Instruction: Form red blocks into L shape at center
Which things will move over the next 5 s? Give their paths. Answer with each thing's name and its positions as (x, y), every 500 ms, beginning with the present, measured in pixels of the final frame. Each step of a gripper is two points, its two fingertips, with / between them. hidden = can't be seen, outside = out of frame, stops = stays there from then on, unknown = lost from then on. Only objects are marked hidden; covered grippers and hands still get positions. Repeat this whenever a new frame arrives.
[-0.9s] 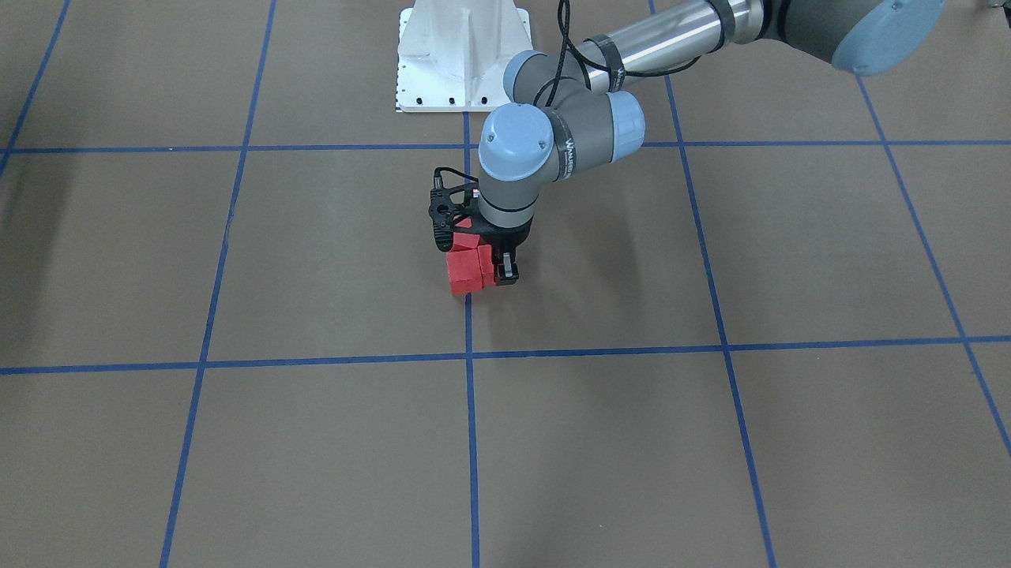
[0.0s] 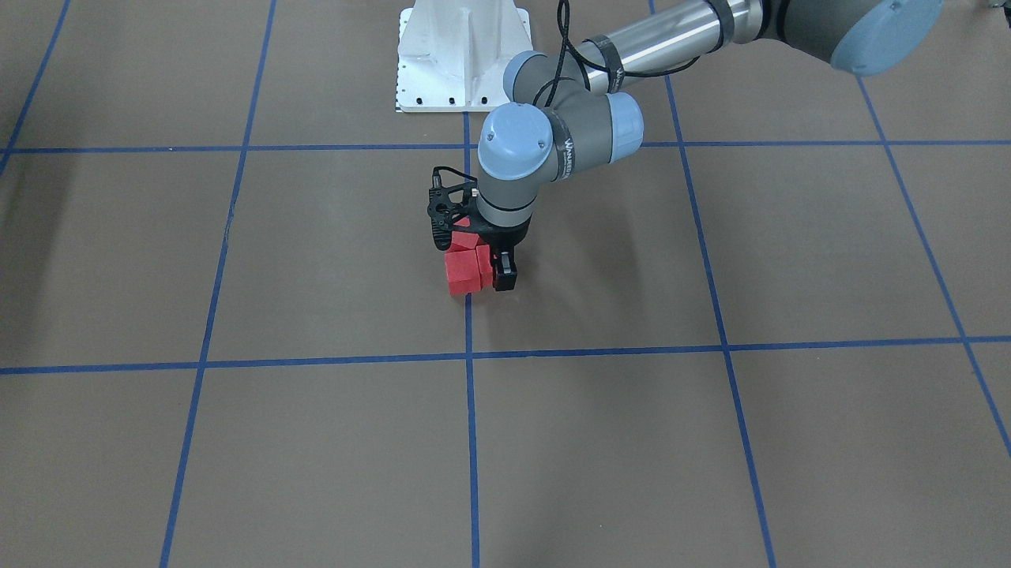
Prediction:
robot's left gripper: (496, 281)/(492, 248) (495, 285)/(490, 237) (495, 274)/(488, 224) (593, 312)/(572, 261) (744, 328)/(691, 286) (878, 274)/(815, 250) outside/(1005, 214) outside stops

